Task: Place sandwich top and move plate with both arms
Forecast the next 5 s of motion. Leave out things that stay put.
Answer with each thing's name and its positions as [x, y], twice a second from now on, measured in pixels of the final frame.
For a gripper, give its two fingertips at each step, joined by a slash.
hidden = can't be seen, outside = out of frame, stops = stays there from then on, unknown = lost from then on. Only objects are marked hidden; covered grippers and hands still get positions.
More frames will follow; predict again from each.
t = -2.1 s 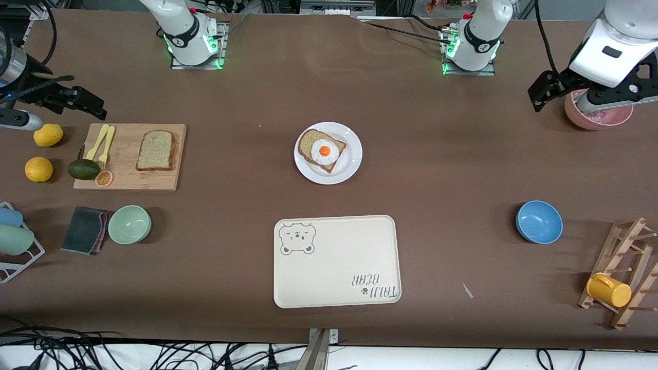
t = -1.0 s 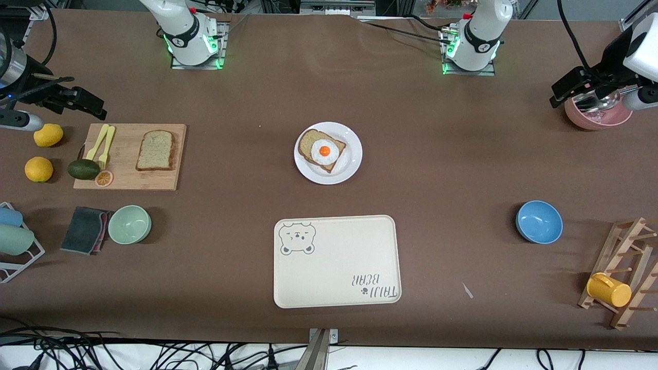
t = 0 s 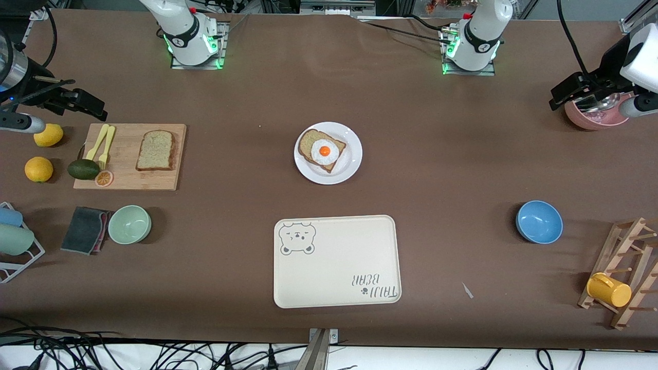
robot's left gripper: [552, 106]/[594, 97] [563, 106]/[605, 96] [566, 110]/[609, 102] [561, 117]/[604, 110] [557, 120]/[599, 114] [554, 119]/[596, 114] [554, 120]/[595, 115] [553, 119]/[594, 114] [554, 118]/[595, 113] stops
robot's right gripper: [65, 112]/[104, 117] [76, 118]/[113, 123] [118, 132]/[149, 136] [150, 144]/[176, 148] [153, 149]/[176, 154] [156, 150]/[175, 155] [158, 152]/[177, 156] [160, 153]/[176, 156] [161, 154]/[171, 156] stops

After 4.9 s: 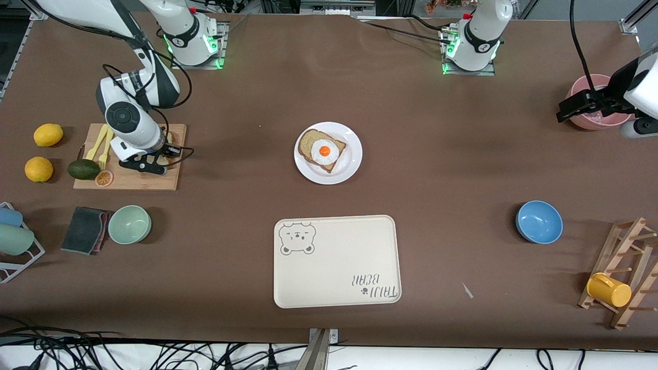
plain bread slice: [155, 150] [156, 150] [157, 151] hidden hidden [317, 149] stops
robot's right gripper: [165, 154]/[167, 155] [163, 153]/[165, 154] [172, 153]/[174, 154] [237, 146]/[239, 147] [302, 142]/[304, 142] [324, 140]/[327, 140] [325, 151]/[327, 151] [329, 148]/[331, 148] [326, 147]/[336, 147] [304, 162]/[333, 166] [237, 184]/[267, 196]

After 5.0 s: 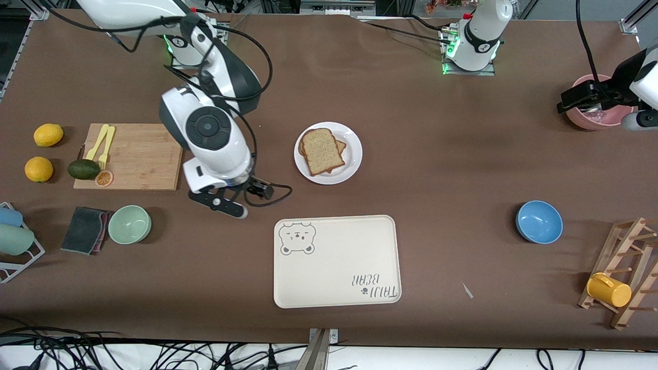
robot's right gripper: [232, 184]/[262, 196] [169, 172]/[204, 182] [129, 164]/[167, 173] [125, 163]/[162, 169] [104, 152]/[141, 156] [83, 139]/[121, 142] [89, 139]/[124, 142] [85, 136]/[121, 140] [82, 135]/[117, 140] [91, 133]/[127, 138] [89, 131]/[126, 136]

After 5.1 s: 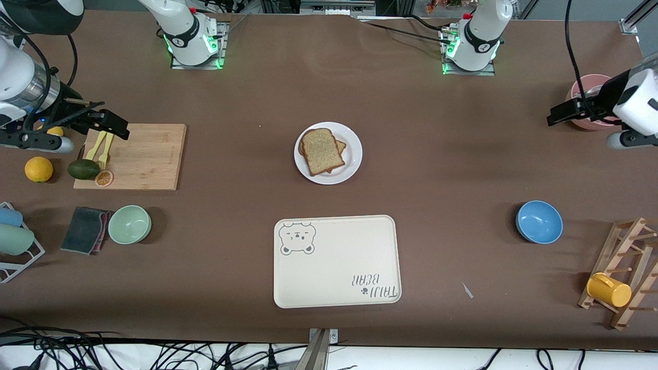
robot's left gripper: [550, 121]/[589, 117] [521, 138]/[554, 135] [482, 148]/[510, 145] [438, 154]/[460, 152] [408, 149]/[425, 152] [382, 151]/[398, 155] [360, 149]/[374, 154] [354, 146]/[367, 152] [347, 142]/[358, 148] [347, 144]/[351, 146] [347, 146]/[348, 147]
robot's right gripper: [89, 131]/[125, 136] [87, 130]/[124, 136] [83, 129]/[120, 135] [82, 129]/[119, 135] [83, 129]/[120, 136] [86, 126]/[122, 132] [86, 126]/[122, 132] [77, 126]/[113, 133] stops

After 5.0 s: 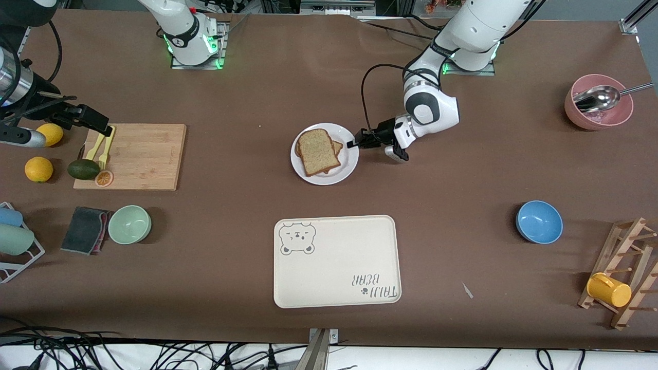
plain bread slice: [318, 152] [319, 160] [320, 176] [322, 204] [327, 230] [329, 246] [331, 263] stops
white round plate: [325, 154] [326, 161] [327, 175] [329, 201] [333, 226] [334, 242] [335, 258] stops
bread slice with fried egg: [319, 152] [320, 159] [320, 174] [322, 201] [324, 227] [326, 243] [327, 259] stops
robot's left gripper: [347, 146]/[348, 147] [347, 150]/[348, 150] [350, 162]/[350, 162] [349, 183]/[349, 183] [352, 217]/[352, 216] [352, 237]/[353, 237] [350, 240]/[351, 240] [349, 232]/[358, 229] [362, 200]/[376, 197] [390, 193]/[406, 193] [387, 172]/[403, 180]
robot's right gripper: [72, 126]/[108, 133] [73, 126]/[109, 132] [78, 127]/[115, 132] [79, 131]/[116, 136] [82, 136]/[118, 141] [84, 136]/[120, 141] [82, 138]/[119, 143] [82, 138]/[119, 143] [81, 135]/[118, 140] [68, 134]/[106, 140] [64, 133]/[102, 140]

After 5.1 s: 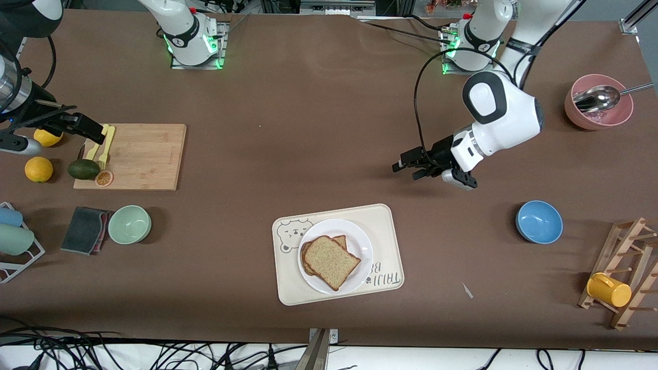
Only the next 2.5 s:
robot's left gripper: [393, 170]/[411, 178] [440, 162]/[466, 167] [498, 155]/[533, 152] [536, 134]/[575, 128] [571, 125]/[612, 116] [569, 126]/[609, 118]
robot's right gripper: [63, 133]/[101, 140] [59, 133]/[97, 140] [58, 133]/[96, 140] [52, 127]/[90, 135] [51, 125]/[90, 133] [58, 125]/[95, 131]

